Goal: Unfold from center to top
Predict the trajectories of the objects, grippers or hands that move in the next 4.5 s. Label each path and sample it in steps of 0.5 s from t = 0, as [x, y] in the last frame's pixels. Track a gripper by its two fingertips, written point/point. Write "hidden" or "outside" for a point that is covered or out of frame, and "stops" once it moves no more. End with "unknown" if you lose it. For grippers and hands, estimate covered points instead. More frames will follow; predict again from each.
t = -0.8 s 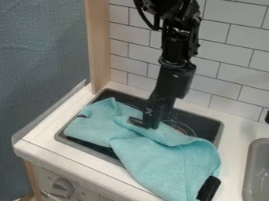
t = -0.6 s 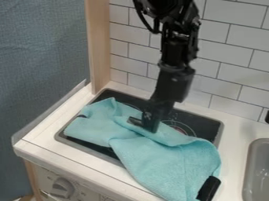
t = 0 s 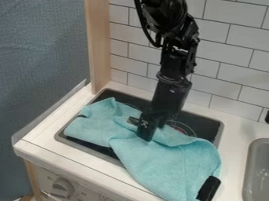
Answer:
turquoise towel with black tape: [150, 146] [150, 146] [150, 146] [151, 144] [153, 139] [153, 138] [153, 141] stops
black robot gripper: [145, 140]/[160, 127] [149, 136]/[157, 130] [153, 134]/[156, 132] [158, 128]/[162, 126] [177, 106]/[181, 103] [185, 106]/[188, 104] [187, 117]/[190, 115] [187, 121]/[192, 117] [183, 122]/[192, 115] [180, 118]/[191, 109]

